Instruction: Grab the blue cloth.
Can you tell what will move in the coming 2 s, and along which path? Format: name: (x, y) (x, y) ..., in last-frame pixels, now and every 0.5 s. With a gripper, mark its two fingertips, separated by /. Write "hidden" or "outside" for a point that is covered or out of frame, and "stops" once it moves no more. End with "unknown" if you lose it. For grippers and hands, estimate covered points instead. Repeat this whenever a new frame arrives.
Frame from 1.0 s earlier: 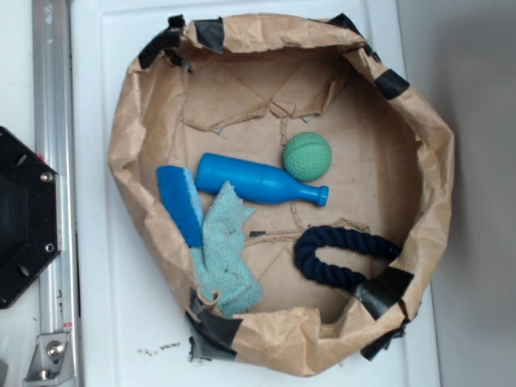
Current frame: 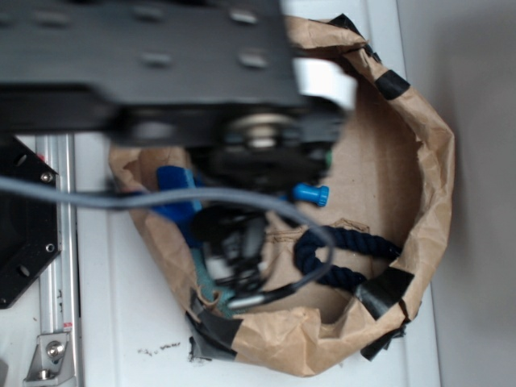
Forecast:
light blue cloth: (226, 252) (226, 252) (215, 255) (206, 257) (216, 244)
green ball: (307, 156) (307, 156) (307, 158) (306, 170) (308, 172)
black robot gripper: (206, 181)/(278, 181) (210, 228)/(267, 232) (206, 235)/(252, 220) (202, 223)/(218, 216) (205, 204)/(221, 201)

